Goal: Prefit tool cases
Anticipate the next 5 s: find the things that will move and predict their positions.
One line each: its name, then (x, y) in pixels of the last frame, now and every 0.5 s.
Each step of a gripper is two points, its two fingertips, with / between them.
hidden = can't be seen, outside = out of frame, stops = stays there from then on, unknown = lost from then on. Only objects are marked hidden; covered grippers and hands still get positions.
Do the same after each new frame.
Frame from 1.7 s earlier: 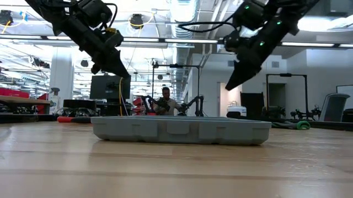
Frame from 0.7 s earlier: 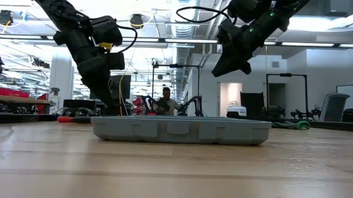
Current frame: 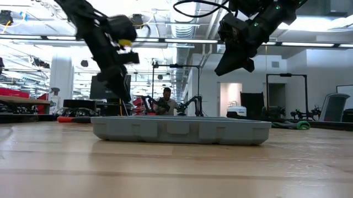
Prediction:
red-handled nut driver: hidden hidden hidden (146, 67) (148, 81) (153, 92) (168, 89) (160, 113) hidden hidden hidden
left gripper: (129, 102)/(124, 99) (131, 91)/(126, 89) (133, 81)/(128, 78) (135, 70)/(130, 68) (123, 88)/(126, 84) (117, 103)/(125, 97) (135, 103)/(140, 98) (133, 117)/(140, 113) (151, 107)/(152, 103) (164, 54)/(161, 52) (163, 53)/(161, 51)
right gripper: (217, 75)/(251, 71) (221, 70)/(256, 67) (224, 65)/(260, 62) (228, 61)/(265, 57) (234, 57)/(271, 54) (239, 55)/(276, 51) (240, 57)/(277, 52) (243, 67)/(282, 61) (235, 54)/(275, 57) (233, 76)/(269, 83) (243, 105)/(263, 112)

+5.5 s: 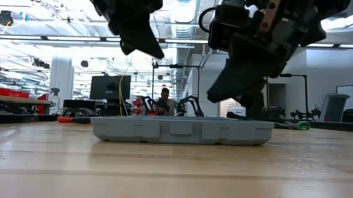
left gripper: (162, 58)/(159, 56) (181, 101)/(177, 99) (187, 118)/(183, 116) (186, 118)/(181, 116) (185, 118)/(180, 116) (182, 87)/(179, 84) (169, 72)/(167, 70) (162, 83)/(160, 81) (151, 110)/(146, 108) (146, 116)/(142, 114) (140, 119)/(136, 117)
right gripper: (210, 101)/(249, 108) (212, 114)/(252, 117) (213, 118)/(254, 120) (213, 117)/(254, 119) (213, 115)/(254, 117) (213, 79)/(250, 86) (214, 65)/(251, 71) (209, 71)/(249, 73) (206, 77)/(246, 76) (206, 80)/(246, 78) (207, 81)/(246, 78)

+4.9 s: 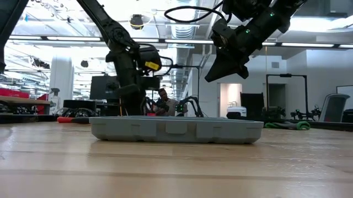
gray plastic tool case: (176, 130) (176, 130) (176, 130) (176, 130) (180, 130) (181, 129) (180, 129) (180, 129) (197, 129) stops
thin clear tester screwdriver: hidden hidden (159, 99) (166, 92) (164, 111) hidden hidden hidden hidden hidden hidden
left gripper: (140, 120)/(135, 119) (144, 112)/(141, 110) (149, 103)/(146, 101) (152, 96)/(149, 94) (149, 116)/(145, 114) (150, 121)/(146, 119) (154, 117)/(155, 114) (167, 110)/(164, 108) (183, 119)/(180, 118) (182, 118)/(179, 116) (180, 118)/(180, 115)
right gripper: (206, 81)/(245, 78) (208, 79)/(247, 77) (210, 78)/(249, 75) (220, 72)/(259, 68) (239, 71)/(279, 66) (242, 71)/(284, 67) (239, 69)/(281, 67) (228, 73)/(274, 73) (216, 94)/(261, 93) (217, 107)/(258, 107) (215, 113)/(254, 114)

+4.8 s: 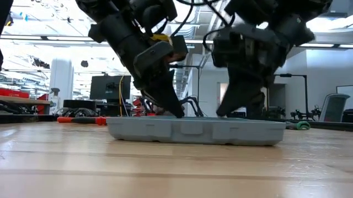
gray plastic tool case: (195, 131) (197, 131) (203, 130) (204, 131) (205, 131) (217, 131) (220, 132) (214, 132) (219, 133) (217, 132) (210, 131)
left gripper: (181, 118)/(179, 115) (180, 119)/(180, 117) (183, 123)/(180, 121) (185, 121)/(181, 119) (187, 119)/(184, 117) (197, 120)/(193, 118) (199, 122)/(195, 119) (193, 94)/(190, 91) (176, 122)/(173, 119) (175, 121)/(172, 119) (173, 106)/(170, 103)
right gripper: (218, 115)/(256, 115) (210, 109)/(252, 111) (207, 111)/(249, 109) (207, 117)/(252, 115) (207, 118)/(254, 117) (210, 119)/(255, 119) (213, 121)/(254, 120) (211, 121)/(254, 120) (213, 121)/(254, 120) (215, 120)/(255, 120) (217, 106)/(254, 116)

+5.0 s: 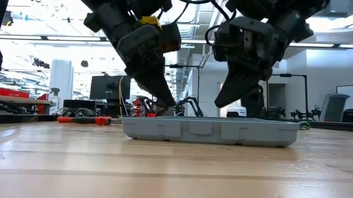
gray plastic tool case: (210, 131) (210, 131) (210, 131) (204, 130) stops
left gripper: (173, 106)/(170, 103) (174, 96)/(172, 94) (153, 118)/(149, 115) (136, 124)/(132, 122) (133, 119)/(130, 117) (136, 86)/(134, 84) (128, 85)/(126, 83) (120, 83)/(118, 81) (114, 83)/(111, 80) (114, 83)/(111, 81) (115, 108)/(112, 103)
right gripper: (217, 106)/(254, 116) (237, 106)/(257, 117) (228, 117)/(279, 113) (211, 122)/(255, 120) (209, 93)/(254, 92) (211, 87)/(254, 87) (211, 88)/(254, 87) (211, 88)/(254, 87) (211, 88)/(254, 87) (211, 88)/(254, 87) (210, 87)/(250, 85)

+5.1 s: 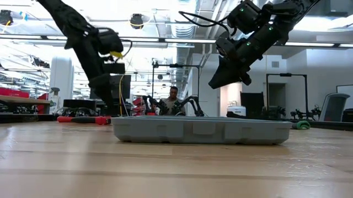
red-handled hammer: (92, 119) (92, 119) (90, 117) (92, 111) (105, 94) (119, 78) (144, 83) (171, 93) (199, 103) (193, 112) (190, 117)
left gripper: (115, 114)/(113, 108) (112, 120)/(107, 117) (112, 118)/(107, 116) (116, 112)/(112, 110) (133, 94)/(129, 91) (151, 76)/(147, 72) (177, 82)/(175, 77) (206, 94)/(206, 88) (234, 106)/(237, 100) (233, 116)/(235, 111) (233, 122)/(234, 118)
right gripper: (210, 87)/(249, 85) (212, 89)/(251, 86) (212, 89)/(252, 86) (214, 87)/(254, 84) (222, 75)/(263, 78) (231, 63)/(272, 71) (237, 60)/(278, 68) (244, 59)/(284, 66) (250, 58)/(290, 64) stops

